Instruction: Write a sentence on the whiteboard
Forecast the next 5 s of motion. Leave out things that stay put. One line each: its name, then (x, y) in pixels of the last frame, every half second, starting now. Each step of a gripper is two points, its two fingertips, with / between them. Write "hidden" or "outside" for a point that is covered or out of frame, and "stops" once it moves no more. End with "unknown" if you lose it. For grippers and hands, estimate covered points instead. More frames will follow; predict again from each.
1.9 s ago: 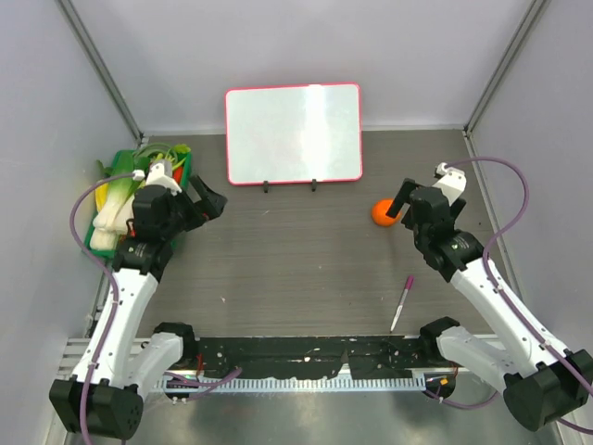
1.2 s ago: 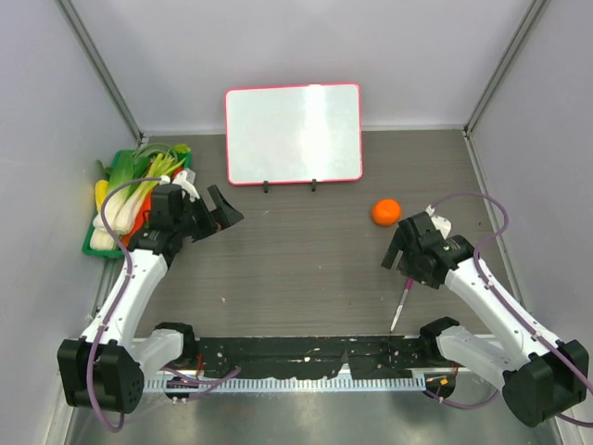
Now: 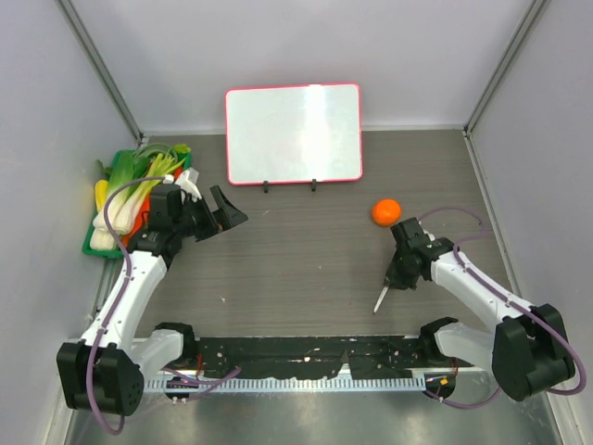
white marker with magenta cap: (386, 288) (343, 230) (319, 196) (312, 185) (309, 185) (310, 180) (314, 182) (318, 188) (319, 190) (319, 193) (317, 195)
robot's left gripper: (222, 226)/(246, 216) (253, 213)/(270, 205) (305, 212)/(318, 209) (312, 211)/(319, 211) (314, 213)/(315, 213) (306, 211)/(307, 212) (309, 220)/(310, 220) (309, 223)/(310, 223) (309, 225)/(309, 226) (308, 229)/(308, 230) (306, 230)/(307, 231)
robot's right gripper: (388, 285)/(389, 286) (350, 211)/(350, 211) (313, 189)/(314, 189) (312, 183)/(313, 183) (312, 181)/(313, 181) (323, 170)/(338, 173) (312, 184)/(316, 183) (308, 195)/(309, 194) (309, 203)/(310, 202) (305, 206)/(306, 205) (306, 208)/(306, 208)

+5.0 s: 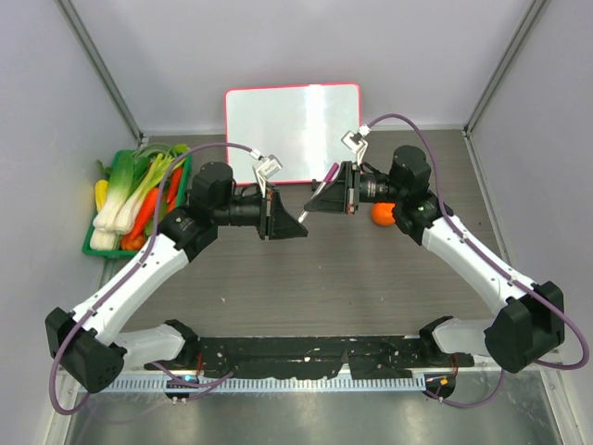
pink-framed whiteboard: (294, 133) (294, 133) (294, 133) (294, 133) (294, 133) (294, 133) (294, 133) (292, 134) (290, 141) (297, 175) (304, 199)
white marker with magenta cap: (317, 195) (316, 196) (316, 196) (314, 199) (340, 197) (352, 199) (358, 199) (358, 201) (359, 205) (365, 209) (366, 215)
robot's left gripper: (306, 231)/(307, 231) (305, 232)/(306, 233) (305, 233)/(305, 234) (297, 225)/(309, 239) (264, 205)/(289, 206) (257, 197)/(284, 194) (259, 195)/(277, 195) (264, 188)/(265, 188) (264, 198)/(266, 198) (275, 237)/(278, 236) (281, 266)/(284, 266)
robot's right gripper: (305, 208)/(305, 208) (304, 208)/(305, 207) (300, 212)/(301, 212) (300, 213)/(300, 212) (331, 199)/(332, 200) (341, 202)/(343, 203) (348, 203)/(350, 203) (347, 205)/(349, 206) (349, 208)/(351, 209) (356, 214)/(358, 214) (359, 217)/(360, 217)

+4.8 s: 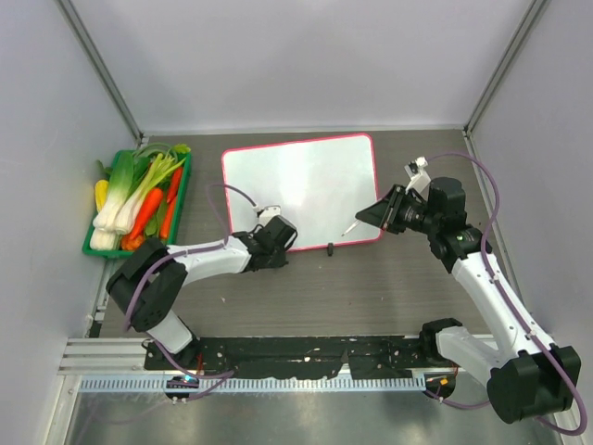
pink-framed whiteboard: (302, 194) (309, 211) (316, 229) (319, 241) stops
white marker with magenta cap: (366, 214) (367, 216) (367, 218) (367, 220) (368, 213) (373, 217) (376, 226) stops
robot's left gripper: (277, 260)/(280, 260) (288, 282)/(292, 282) (291, 299)/(294, 298) (284, 315)/(310, 316) (293, 273)/(327, 276) (286, 248)/(317, 249) (281, 233)/(309, 231) (270, 232)/(294, 227) (266, 233)/(288, 230) stops
robot's right gripper: (358, 216)/(360, 216) (359, 217)/(361, 218) (359, 220)/(361, 220) (359, 223)/(361, 224) (360, 216)/(362, 217) (364, 216)/(366, 216) (367, 228)/(369, 228) stops

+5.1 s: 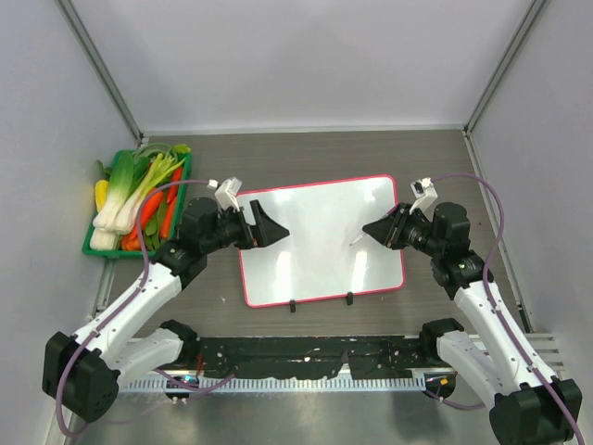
white marker with magenta cap: (373, 223) (373, 223) (365, 221) (352, 220) (327, 222) (310, 221) (302, 219) (298, 217) (296, 214) (298, 207) (296, 201)
robot's left gripper: (266, 233)/(287, 230) (265, 233)/(287, 231) (243, 235)/(266, 226) (225, 239)/(245, 225) (234, 246)/(250, 234) (240, 240)/(252, 234) (250, 243)/(258, 240) (258, 247)/(260, 247) stops
robot's right gripper: (365, 228)/(367, 228) (365, 229)/(367, 228) (365, 228)/(367, 228) (342, 224)/(344, 223) (316, 226)/(319, 225) (299, 227)/(301, 226) (292, 224)/(294, 222) (287, 224)/(289, 222) (286, 220)/(289, 218) (289, 212)/(292, 211) (286, 203)/(289, 202)

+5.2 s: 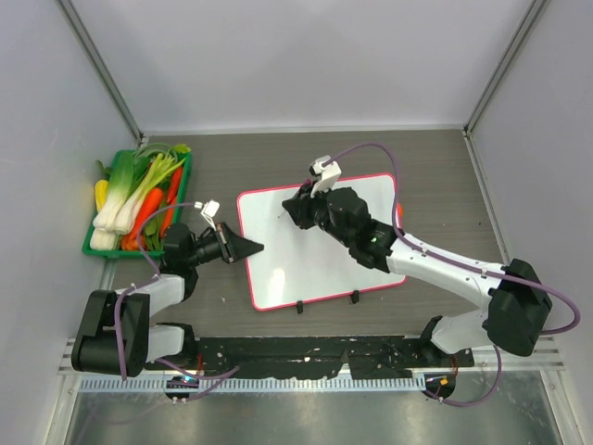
white marker with magenta cap: (296, 199) (294, 199) (294, 201) (293, 207) (295, 215) (296, 219) (300, 220) (307, 217) (312, 214) stops
robot's right gripper: (285, 203)/(288, 202) (284, 203)/(287, 202) (284, 205)/(287, 204) (284, 210)/(287, 209) (287, 219)/(289, 218) (287, 224)/(290, 223) (293, 225)/(295, 224) (298, 223)/(300, 222) (304, 219)/(307, 218) (302, 216)/(305, 215) (301, 214)/(304, 214)

